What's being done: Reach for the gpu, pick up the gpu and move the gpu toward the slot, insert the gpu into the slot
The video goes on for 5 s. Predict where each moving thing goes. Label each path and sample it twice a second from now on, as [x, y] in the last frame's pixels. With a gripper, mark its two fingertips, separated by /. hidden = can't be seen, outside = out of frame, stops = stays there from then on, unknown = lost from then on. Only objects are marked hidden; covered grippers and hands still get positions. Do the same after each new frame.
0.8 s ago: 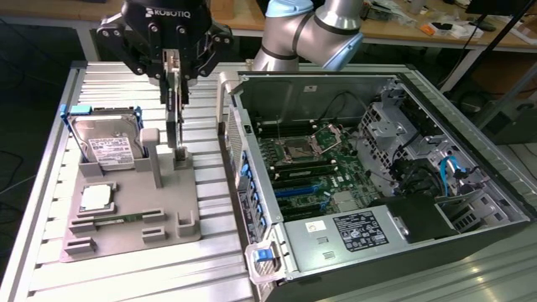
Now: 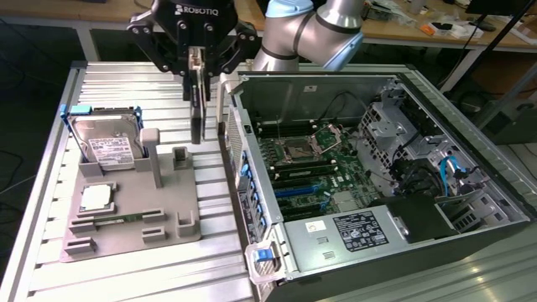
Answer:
black graphics card: [198, 99] [211, 98] [224, 97] [237, 96] [249, 95] [259, 93] [269, 92] [280, 91] [288, 90] [294, 90] [305, 89]
gripper: [204, 96]/[190, 96] [219, 95]/[205, 95] [232, 93]/[218, 93] [244, 91]/[230, 91] [255, 89]/[241, 89] [265, 88]/[251, 87] [274, 86]/[261, 86] [283, 85]/[270, 85] [291, 84]/[278, 84] [296, 84]/[283, 84] [305, 84]/[293, 83]

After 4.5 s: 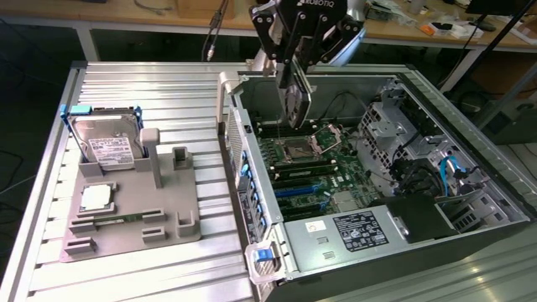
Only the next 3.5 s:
black graphics card: [294, 90] [305, 89] [315, 89] [325, 88] [333, 88] [340, 88] [348, 88] [355, 88]
gripper: [296, 84]/[283, 84] [305, 84]/[293, 83] [316, 83]/[303, 83] [327, 83]/[315, 82] [341, 82]/[330, 82] [356, 83]/[345, 82] stops

